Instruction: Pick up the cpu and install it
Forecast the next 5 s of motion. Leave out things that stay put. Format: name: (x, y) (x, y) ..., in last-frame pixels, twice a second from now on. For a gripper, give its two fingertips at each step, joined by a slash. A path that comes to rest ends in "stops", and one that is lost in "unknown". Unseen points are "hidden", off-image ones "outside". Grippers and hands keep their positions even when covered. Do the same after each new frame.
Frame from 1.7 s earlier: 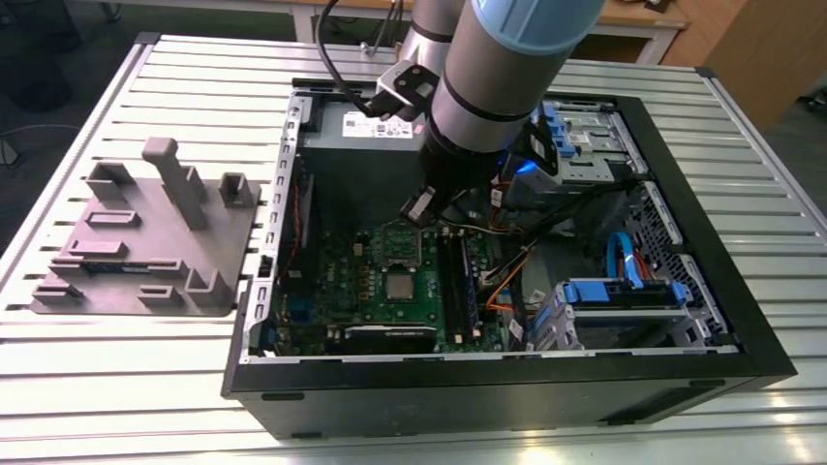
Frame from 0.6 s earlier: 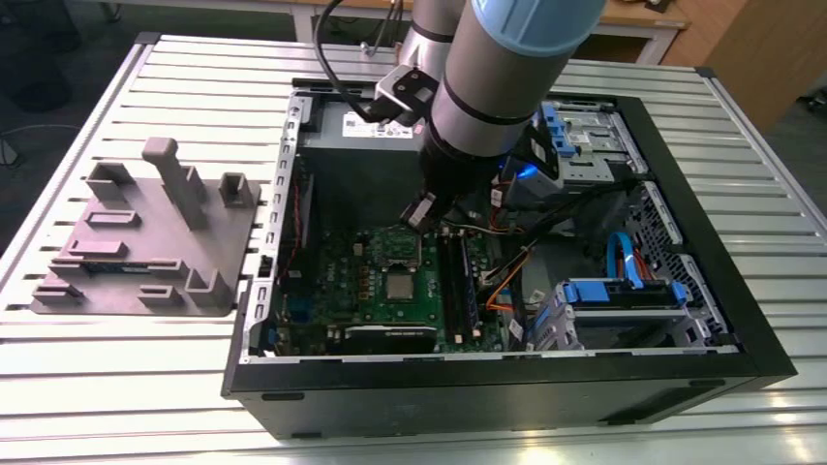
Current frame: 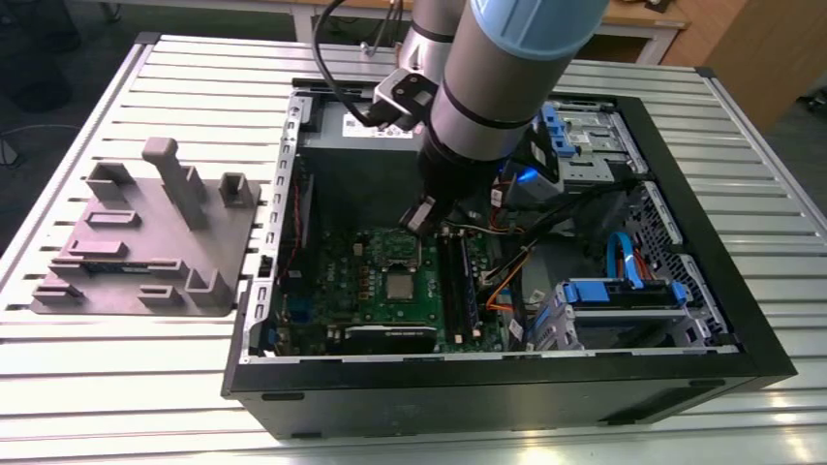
metal CPU socket cover: (398, 247) (398, 252) (399, 267) (401, 288) stops
gripper: (431, 230)/(431, 230) (431, 235)/(430, 235) (431, 247)/(431, 248) (429, 253)/(429, 254) (428, 254)/(428, 254) (427, 254)/(427, 254) (427, 254)/(427, 254) (428, 253)/(428, 253) (437, 252)/(437, 252) (441, 251)/(441, 251) (443, 248)/(443, 248)

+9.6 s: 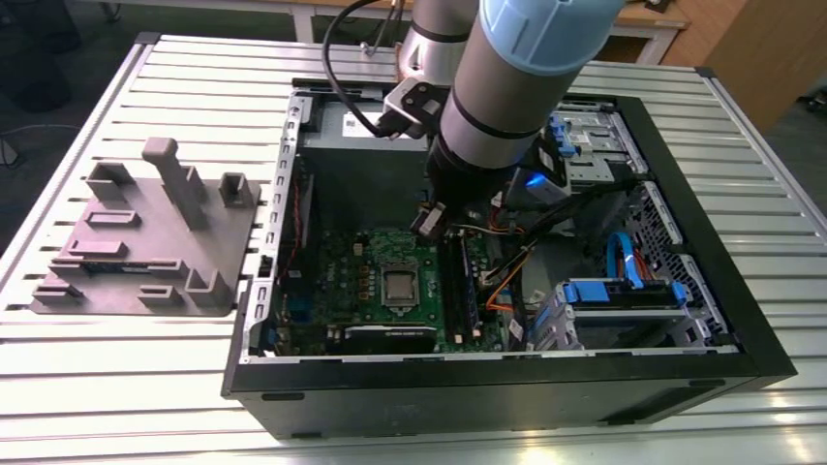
metal socket lever: (419, 248) (419, 250) (419, 252) (420, 253) (420, 255) (420, 257) (420, 259) (420, 260) stops
gripper: (440, 233)/(440, 233) (439, 235)/(439, 235) (438, 238)/(438, 238) (438, 243)/(438, 243) (438, 246)/(438, 246) (438, 246)/(438, 246) (437, 247)/(437, 247) (436, 250)/(436, 250) (436, 255)/(436, 255) stops

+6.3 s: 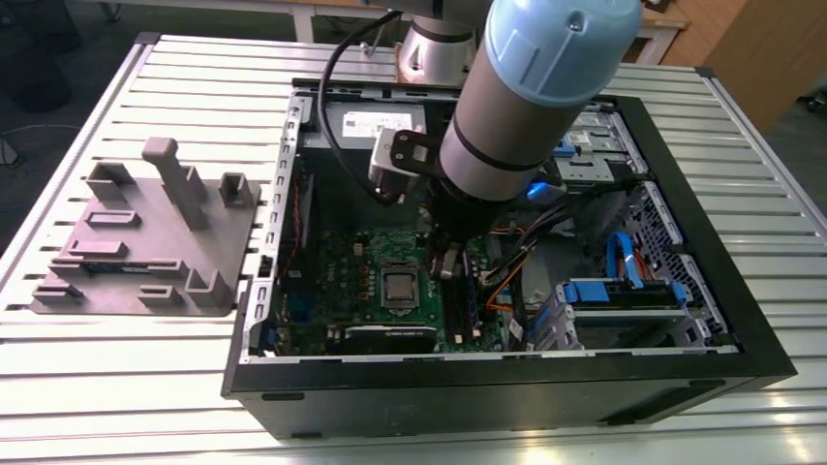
gripper: (436, 264)/(436, 264) (438, 264)/(438, 264) (437, 265)/(437, 265) (437, 265)/(437, 265) (434, 266)/(434, 266) (433, 268)/(433, 268) (434, 271)/(434, 271) (434, 274)/(434, 274) (434, 276)/(434, 276) stops

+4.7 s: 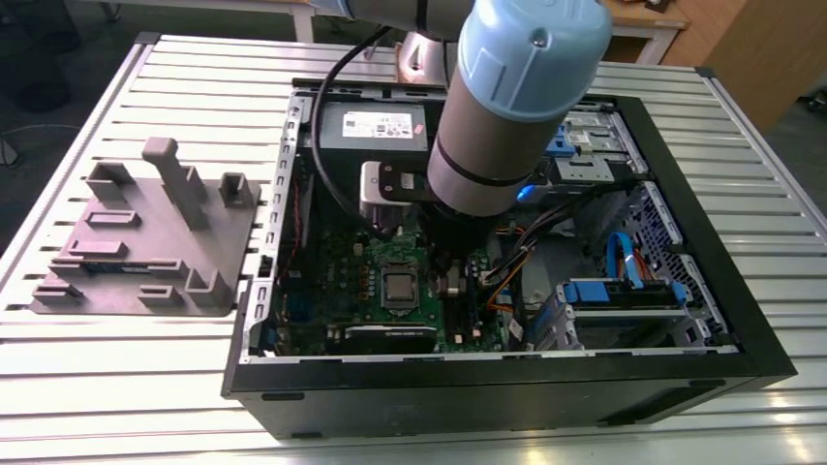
gripper: (436, 280)/(436, 280) (436, 283)/(436, 283) (435, 287)/(435, 287) (434, 291)/(434, 292) (434, 295)/(434, 296) stops

